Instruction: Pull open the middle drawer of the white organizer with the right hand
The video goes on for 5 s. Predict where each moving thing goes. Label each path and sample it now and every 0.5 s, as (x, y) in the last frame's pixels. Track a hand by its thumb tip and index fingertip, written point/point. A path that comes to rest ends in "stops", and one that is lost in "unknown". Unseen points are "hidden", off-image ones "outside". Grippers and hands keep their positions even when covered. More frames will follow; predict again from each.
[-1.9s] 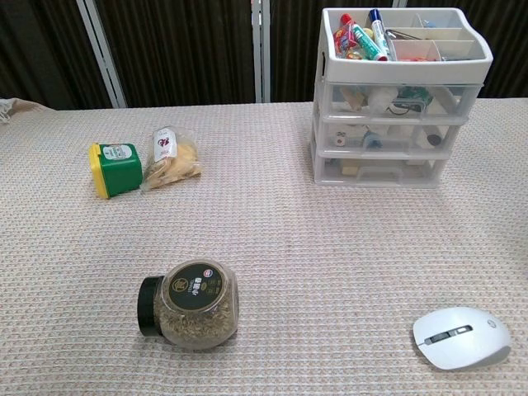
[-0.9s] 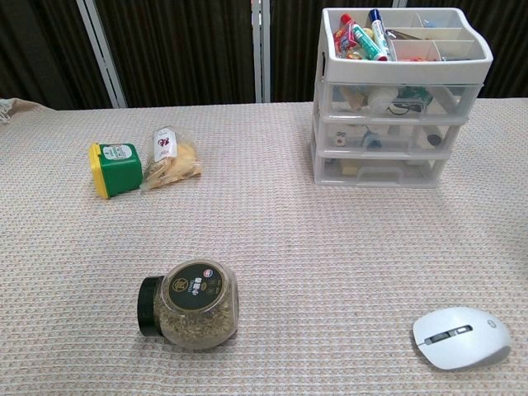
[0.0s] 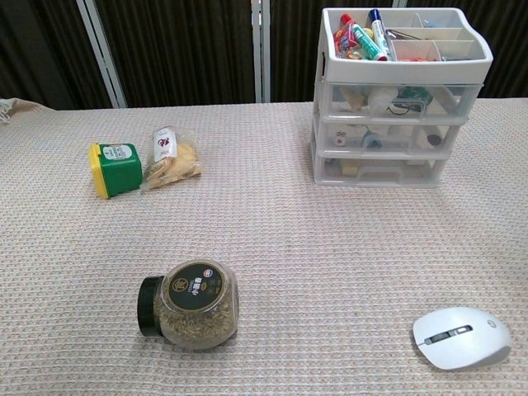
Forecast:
black robot hand: outside (480, 75)/(510, 120) (423, 85)/(442, 113) (377, 106)/(384, 125) (358, 119)/(358, 130) (356, 130)/(342, 138) (359, 137)/(336, 144) (369, 142)/(347, 149) (380, 144)/(362, 147) (383, 141)/(365, 144) (383, 140)/(365, 142)

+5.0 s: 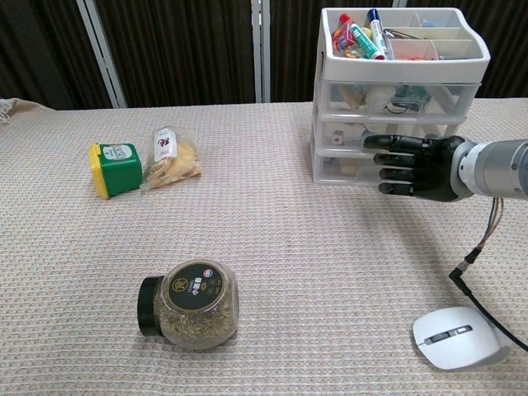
clear plastic middle drawer: (384, 130) (383, 134) (385, 142) (385, 144) (385, 144) (385, 144) (386, 148) (388, 158) (391, 168) stops
small white bottle: (391, 131) (392, 135) (395, 144) (396, 146) (396, 146) (396, 146) (397, 150) (398, 161) (402, 172) (400, 175) (400, 176)
black robot hand: (383, 140)/(365, 142) (382, 145)/(363, 150) (384, 158)/(364, 165) (389, 151)/(382, 168) (410, 123)/(412, 158) (427, 127)/(431, 168) (428, 152)/(434, 178) (431, 168)/(440, 189) (437, 181)/(450, 205) (439, 151)/(448, 213) (437, 115)/(446, 166)

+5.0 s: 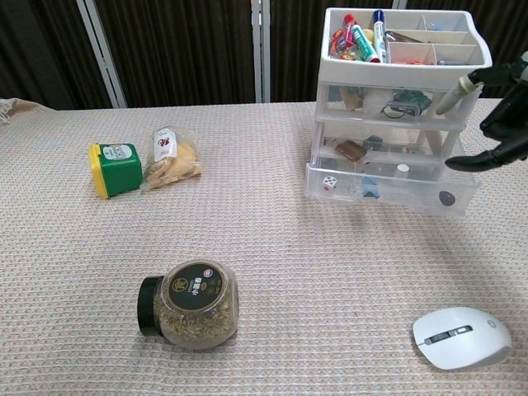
small white bottle: (400, 176) (400, 176) (400, 176) (400, 176) (400, 176) (400, 176) (400, 175) (410, 162) (436, 132) hidden hidden
black robot hand: (437, 112)/(446, 163) (420, 128)/(424, 165) (406, 141)/(410, 170) (396, 149)/(403, 175) (390, 158)/(397, 178) (392, 164)/(397, 180) (397, 165)/(400, 179) (409, 153)/(410, 167) (434, 123)/(433, 139) outside outside

